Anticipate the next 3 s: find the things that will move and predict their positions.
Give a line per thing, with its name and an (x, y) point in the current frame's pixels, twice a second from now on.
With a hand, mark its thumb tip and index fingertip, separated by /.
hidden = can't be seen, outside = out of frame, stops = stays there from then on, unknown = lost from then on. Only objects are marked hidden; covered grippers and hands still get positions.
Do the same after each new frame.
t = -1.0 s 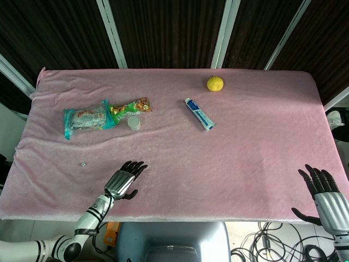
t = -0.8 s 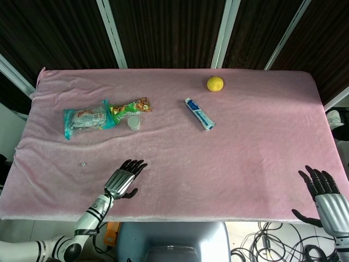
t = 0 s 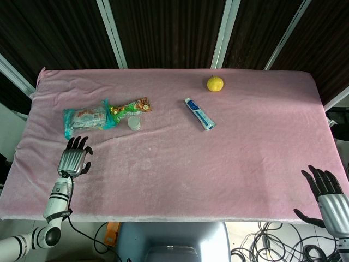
small white die: (83, 164) (83, 164) (84, 164) (87, 163) (115, 162) (147, 168) (154, 177)
left robot hand: (89, 163)/(92, 154) (85, 165)/(86, 159) (84, 166)/(85, 162) (87, 165)/(88, 161) (109, 164)/(112, 150) (115, 167)/(120, 140) (98, 176)/(101, 148)

